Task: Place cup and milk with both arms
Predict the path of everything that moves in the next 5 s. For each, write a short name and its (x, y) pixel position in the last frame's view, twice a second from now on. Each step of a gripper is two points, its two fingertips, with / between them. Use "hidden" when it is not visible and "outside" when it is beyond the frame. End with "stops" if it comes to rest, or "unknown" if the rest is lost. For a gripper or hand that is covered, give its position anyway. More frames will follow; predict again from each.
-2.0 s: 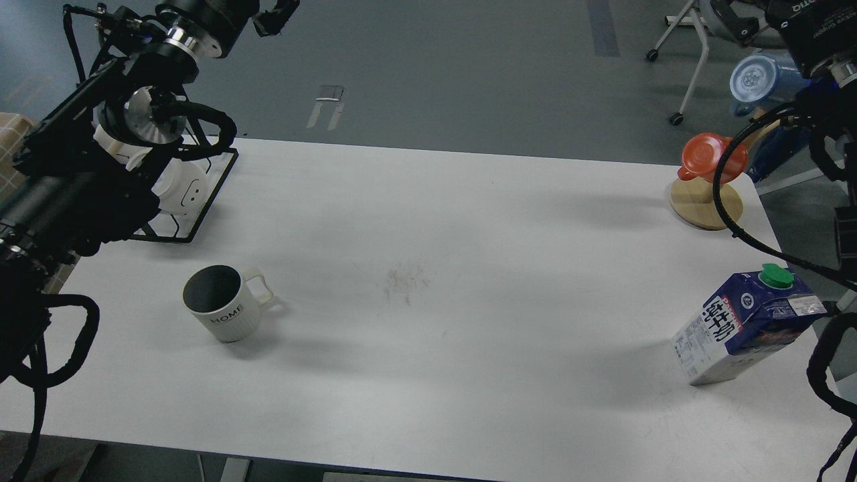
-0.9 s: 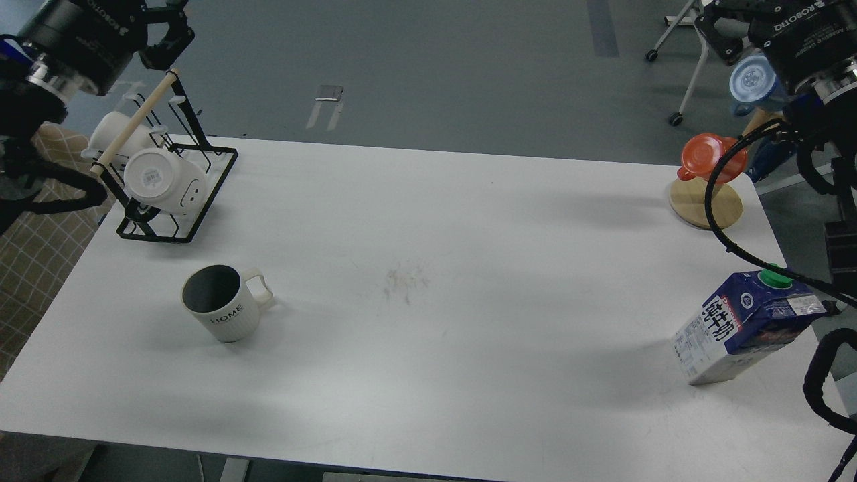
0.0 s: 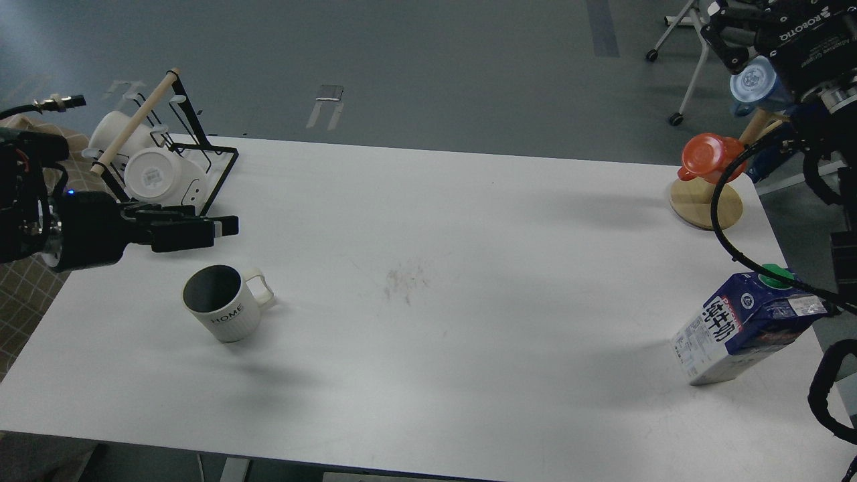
white HOME mug: (226, 303) (226, 303) (226, 303) (233, 303) (304, 286) (382, 298) (410, 314) stops
left gripper: (237, 225)/(204, 214) (228, 277)/(240, 262) (217, 291)/(213, 273) (209, 291)/(211, 275) (270, 272)/(281, 253) (351, 284)/(365, 263) (390, 291)/(405, 275) (354, 174)/(336, 158) (289, 23)/(225, 0) (267, 31)/(198, 0) (260, 35)/(189, 0)

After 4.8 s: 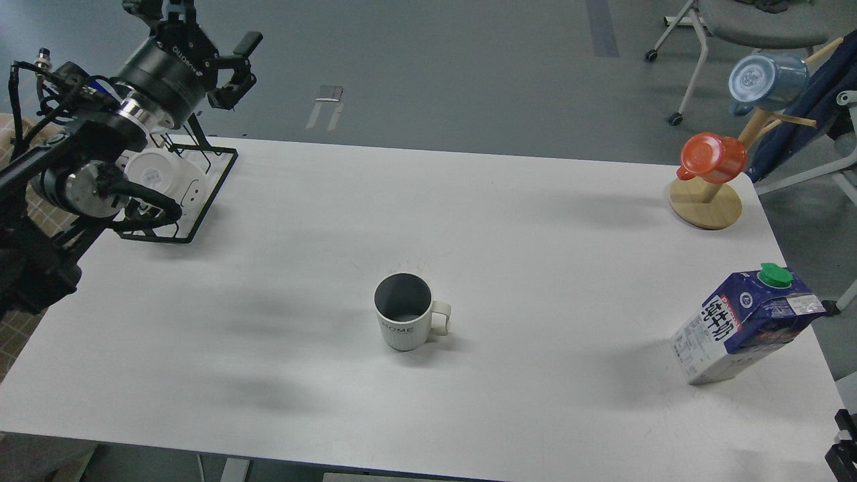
blue and white milk carton: (743, 325) (737, 323) (731, 320) (722, 312) (703, 274) (647, 255) (569, 263) (496, 270) stops
left gripper: (260, 35)/(189, 0) (259, 34)/(188, 0) (259, 34)/(188, 0) (258, 36)/(188, 0) (258, 41)/(191, 0) (257, 47)/(197, 0) (255, 54)/(204, 0) (253, 60)/(210, 0) (255, 60)/(212, 0) (256, 59)/(212, 0) (243, 29)/(192, 0)
right gripper: (841, 412)/(856, 422) (771, 372)/(821, 380) (701, 332)/(786, 339) (696, 305)/(776, 317) (686, 267)/(754, 285) (632, 252)/(693, 265) (554, 262)/(613, 261) (479, 272)/(537, 257) (488, 298)/(545, 268) (554, 261)/(615, 230) (611, 135)/(690, 95)

